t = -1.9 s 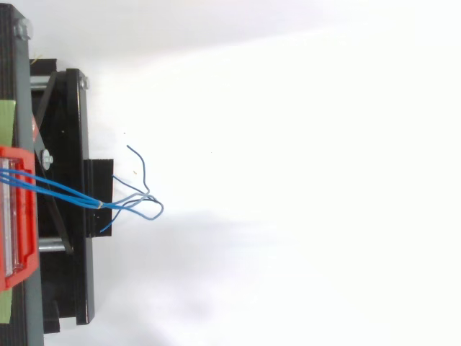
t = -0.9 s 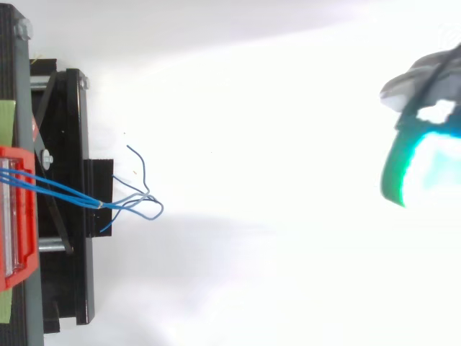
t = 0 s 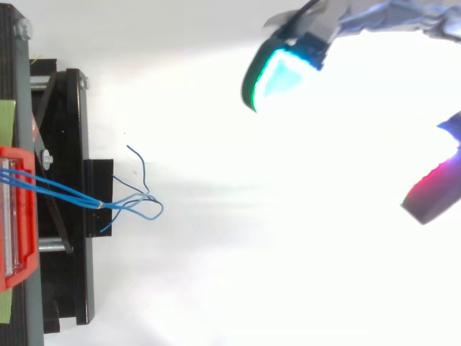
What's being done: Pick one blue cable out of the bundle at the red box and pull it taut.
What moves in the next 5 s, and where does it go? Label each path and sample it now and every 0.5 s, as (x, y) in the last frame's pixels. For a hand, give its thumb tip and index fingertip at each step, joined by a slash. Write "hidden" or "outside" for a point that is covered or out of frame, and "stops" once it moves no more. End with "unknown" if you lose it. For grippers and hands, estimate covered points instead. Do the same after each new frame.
blue cable with hooked end: (97, 196) (97, 196) (97, 196) (97, 196) (97, 196) (99, 198) (102, 200) (105, 205) (107, 207) stops
blue cable with looped end: (110, 205) (110, 205) (110, 205) (110, 205) (110, 205) (112, 206) (115, 208) (118, 212) (119, 214) stops
blue cable with wavy end: (95, 195) (95, 195) (95, 195) (95, 195) (95, 195) (98, 197) (102, 199) (105, 203) (107, 206) stops
robot hand: (403, 203)/(269, 112) (331, 212)/(216, 121) (280, 202)/(174, 118) (249, 203)/(151, 123) (223, 212)/(137, 141) (194, 233)/(122, 173) (161, 258)/(102, 207) (136, 271)/(92, 232) (130, 265)/(96, 237) (123, 257)/(98, 240) (118, 259)/(97, 243)

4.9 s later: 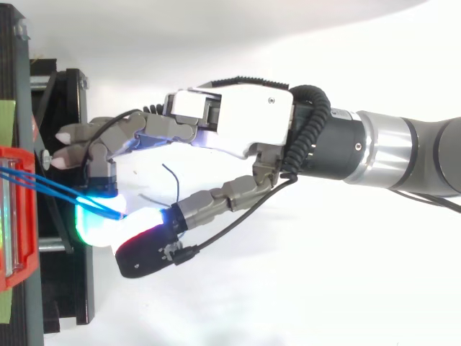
blue cable with hooked end: (108, 207) (109, 210) (113, 209) (112, 212) (113, 210) (115, 206) (114, 201) (113, 196) (115, 191) (119, 185) (122, 180)
blue cable with looped end: (121, 216) (122, 219) (123, 216) (123, 219) (124, 218) (125, 215) (125, 210) (124, 206) (125, 201) (127, 196) (130, 192)
blue cable with wavy end: (109, 206) (110, 208) (113, 208) (112, 211) (113, 210) (115, 206) (113, 202) (111, 197) (112, 193) (115, 188) (118, 184)
robot hand: (117, 254)/(97, 242) (125, 278)/(96, 245) (111, 258)/(98, 244) (117, 262)/(96, 247) (114, 256)/(97, 246) (105, 245)/(99, 242) (111, 241)/(103, 236) (118, 236)/(108, 231) (125, 233)/(114, 227) (132, 232)/(121, 223) (139, 231)/(128, 220)

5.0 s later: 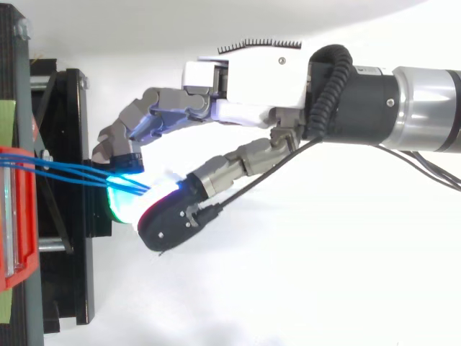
blue cable with hooked end: (122, 180) (123, 174) (123, 168) (127, 162) (130, 152) (135, 141) (147, 135) (145, 135) (148, 138) (149, 136) (153, 144)
blue cable with looped end: (130, 192) (131, 184) (132, 176) (135, 168) (137, 156) (140, 145) (146, 138) (146, 140) (147, 143) (148, 146) (152, 152)
blue cable with wavy end: (118, 184) (120, 179) (121, 174) (126, 168) (129, 157) (134, 145) (142, 139) (139, 143) (140, 147) (144, 149) (146, 156)
robot hand: (139, 231)/(128, 220) (146, 221)/(135, 210) (153, 210)/(142, 200) (159, 193)/(152, 184) (161, 180)/(155, 173) (162, 170)/(155, 165) (162, 167)/(159, 159) (169, 177)/(160, 162) (161, 160)/(163, 164) (158, 161)/(163, 161) (167, 164)/(171, 164)

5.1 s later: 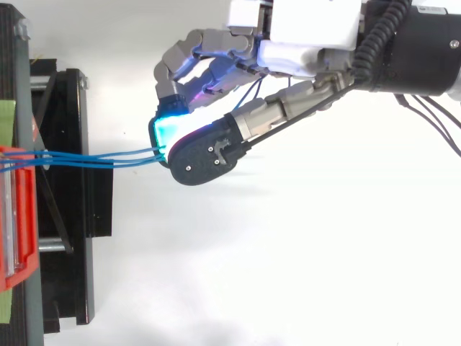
blue cable with looped end: (153, 154) (151, 154) (151, 155) (151, 154) (151, 154) (151, 158) (151, 157) (151, 161) (141, 180) (108, 202) (122, 195)
blue cable with wavy end: (147, 158) (141, 169) (95, 208) (79, 177) (91, 192) (89, 190) (88, 189) (88, 190) (86, 190) (81, 199) (83, 198)
robot hand: (169, 165)/(173, 165) (195, 193)/(166, 167) (186, 183)/(166, 167) (179, 174)/(167, 168) (177, 174)/(169, 166) (193, 190)/(169, 168) (179, 177)/(168, 167) (177, 176)/(171, 167) (188, 187)/(174, 167) (184, 184)/(168, 166) (172, 173)/(167, 170)

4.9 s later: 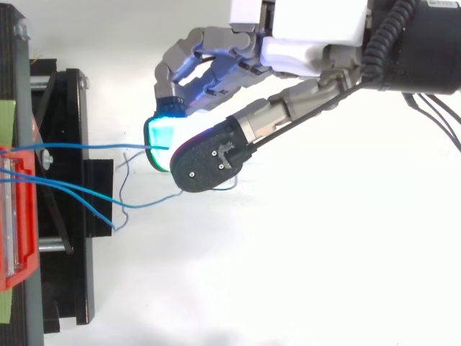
blue cable with hooked end: (153, 151) (151, 159) (151, 159) (151, 157) (151, 154) (151, 153) (152, 151) (152, 149) (155, 147) (158, 145) (166, 141)
robot hand: (172, 172)/(167, 169) (173, 178)/(169, 173) (181, 189)/(169, 173) (184, 193)/(170, 174) (181, 190)/(169, 174) (179, 189)/(169, 175) (178, 187)/(170, 175) (176, 185)/(171, 175) (173, 181)/(170, 175) (169, 177)/(170, 176) (183, 171)/(186, 169)

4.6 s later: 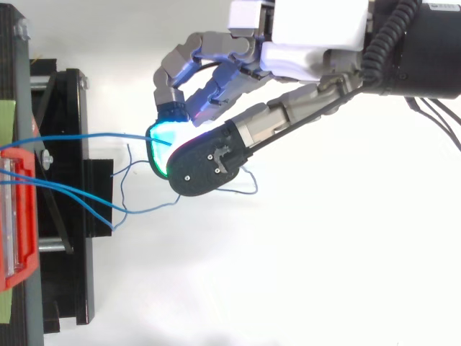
blue cable with hooked end: (158, 145) (168, 140) (178, 135) (186, 132) (192, 131) (189, 129) (173, 127) (168, 125) (168, 126) (169, 127) (185, 124)
blue cable with looped end: (119, 199) (119, 200) (118, 200) (118, 200) (117, 199) (117, 199) (117, 200) (117, 200) (117, 200) (117, 200) (112, 214)
robot hand: (169, 176)/(170, 176) (186, 169)/(190, 168) (204, 163)/(210, 159) (218, 158)/(226, 154) (225, 156)/(235, 153) (219, 155)/(229, 154) (193, 154)/(199, 158) (186, 152)/(189, 157) (187, 152)/(190, 157) (189, 152)/(193, 157) (227, 156)/(227, 160)

